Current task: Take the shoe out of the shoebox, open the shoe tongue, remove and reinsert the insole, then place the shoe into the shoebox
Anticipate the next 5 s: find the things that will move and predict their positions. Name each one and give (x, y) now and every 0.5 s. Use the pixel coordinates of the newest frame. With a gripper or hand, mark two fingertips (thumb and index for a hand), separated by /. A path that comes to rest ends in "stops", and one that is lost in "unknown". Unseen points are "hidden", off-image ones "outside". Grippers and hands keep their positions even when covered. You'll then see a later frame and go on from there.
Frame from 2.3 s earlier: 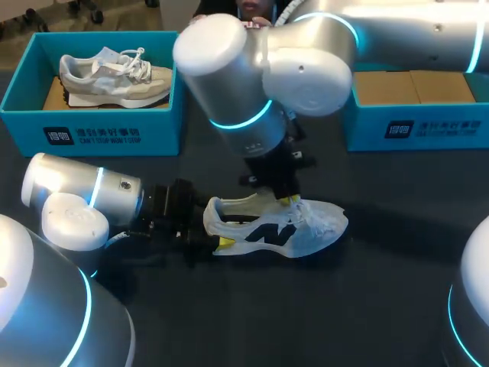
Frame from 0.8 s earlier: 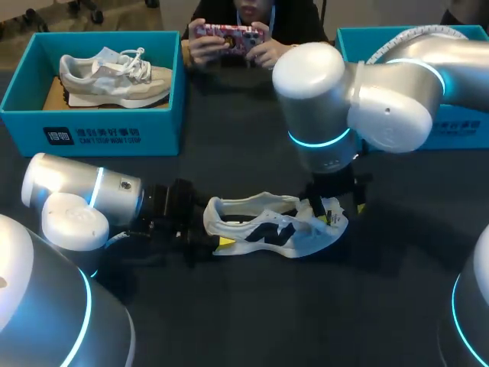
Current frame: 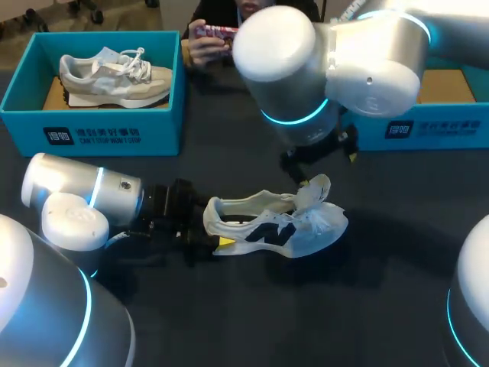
pink patterned phone: (229, 41) (234, 44) (238, 46) (237, 46) (236, 46) (235, 44) stops
hand on the left: (208, 36)/(205, 21) (212, 37)/(210, 24) (215, 39)/(215, 26) (215, 39)/(213, 26) (214, 38)/(212, 24) (213, 37)/(212, 23) (212, 36)/(211, 22) (212, 37)/(213, 22) (212, 37)/(212, 22) (210, 37)/(208, 22) (209, 41)/(204, 28)
robot's right gripper: (310, 182)/(348, 161) (276, 170)/(304, 136) (266, 173)/(272, 150) (269, 164)/(269, 164) (271, 166)/(271, 166) (268, 191)/(268, 191) (255, 203)/(255, 203) (260, 212)/(260, 212) (261, 223)/(261, 223) (264, 217)/(264, 217) (263, 224)/(263, 214)

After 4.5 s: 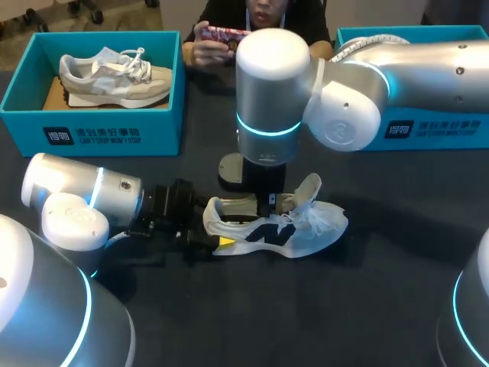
black insole: (274, 227) (274, 227) (274, 227) (274, 227) (275, 227) (276, 227) (277, 225) (280, 220) (282, 214) (282, 209) (270, 207)
robot's right gripper: (264, 217)/(264, 217) (263, 224)/(263, 214) (262, 228)/(262, 213) (261, 233)/(261, 222) (260, 233)/(261, 231) (268, 231)/(269, 230) (275, 219)/(275, 218) (284, 209)/(284, 208) (290, 202)/(290, 202) (289, 200)/(289, 200) (273, 197)/(273, 197)

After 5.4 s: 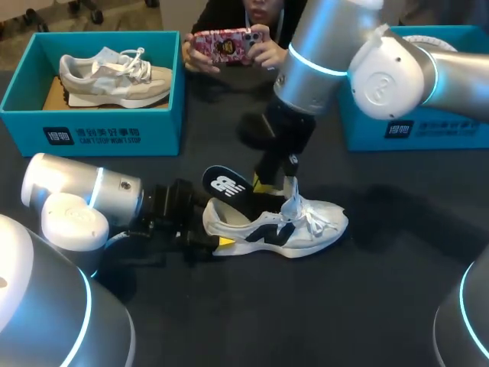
black insole: (257, 203) (253, 202) (251, 202) (251, 202) (251, 202) (251, 202) (250, 199) (246, 193) (240, 176) (232, 151) (225, 126)
hand on the left: (202, 46)/(192, 35) (206, 44)/(201, 34) (207, 43)/(205, 33) (208, 43)/(206, 32) (208, 43)/(206, 32) (209, 42)/(207, 31) (209, 41)/(208, 31) (209, 41)/(208, 31) (208, 42)/(206, 32) (206, 43)/(202, 33) (204, 44)/(198, 33)
robot's right gripper: (258, 192)/(258, 192) (252, 198)/(248, 190) (257, 197)/(249, 171) (251, 196)/(247, 172) (243, 205)/(244, 190) (240, 202)/(239, 194) (230, 200)/(230, 196) (227, 195)/(226, 194) (213, 154)/(213, 153) (199, 122)/(200, 121) (198, 122)/(199, 121)

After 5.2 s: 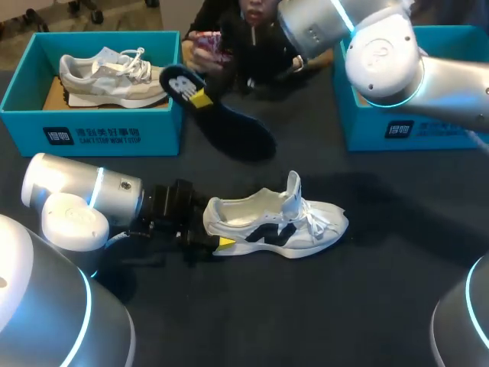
black insole: (222, 116) (214, 89) (207, 84) (212, 87) (232, 96) (251, 105) (260, 119) (269, 123) (285, 138) (289, 149) (289, 150)
hand on the left: (203, 44)/(196, 34) (207, 44)/(203, 33) (209, 44)/(207, 33) (210, 44)/(210, 33) (212, 44)/(212, 33) (213, 44)/(215, 34) (213, 44)/(216, 33) (212, 44)/(213, 33) (209, 44)/(209, 34) (210, 44)/(212, 33) (210, 43)/(212, 32)
robot's right gripper: (193, 103)/(193, 102) (192, 63)/(192, 63) (191, 55)/(191, 55) (197, 52)/(197, 52) (229, 47)/(229, 48) (240, 53)/(240, 54) (238, 85)/(238, 85) (246, 72)/(247, 73) (269, 95)/(269, 95) (276, 106)/(277, 106) (273, 109)/(274, 109)

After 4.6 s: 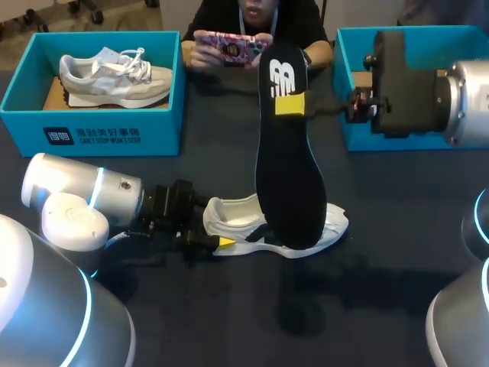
robot's left gripper: (234, 215)/(233, 242) (233, 215)/(233, 245) (223, 210)/(222, 241) (217, 205)/(218, 237) (215, 192)/(215, 225) (221, 181)/(222, 215) (224, 182)/(224, 217) (226, 187)/(226, 221) (236, 180)/(238, 213) (252, 181)/(254, 205) (269, 199)/(270, 215)

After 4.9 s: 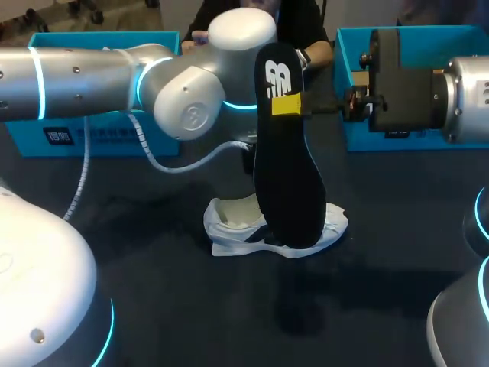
white sneaker with black logo: (277, 226) (277, 226) (277, 226) (278, 226) (276, 222) (271, 219) (265, 212) (266, 205) (268, 205) (269, 207) (271, 208)
robot's left gripper: (267, 195)/(268, 212) (269, 207)/(270, 218) (260, 203)/(262, 218) (263, 214)/(263, 215) (268, 205)/(267, 206) (267, 201)/(266, 202) (267, 200)/(265, 200) (272, 192)/(271, 191) (279, 189)/(278, 189) (286, 203)/(281, 201) (310, 183)/(276, 181)

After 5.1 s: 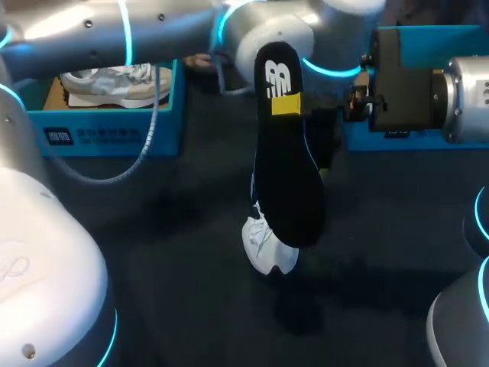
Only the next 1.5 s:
black insole: (289, 149) (306, 142) (323, 134) (334, 130)
robot's left gripper: (313, 175)/(275, 174) (316, 143)/(275, 150) (314, 118)/(273, 134) (300, 109)/(260, 129)
robot's right gripper: (272, 108)/(272, 108) (285, 91)/(286, 92) (318, 79)/(319, 80) (343, 84)/(343, 85)

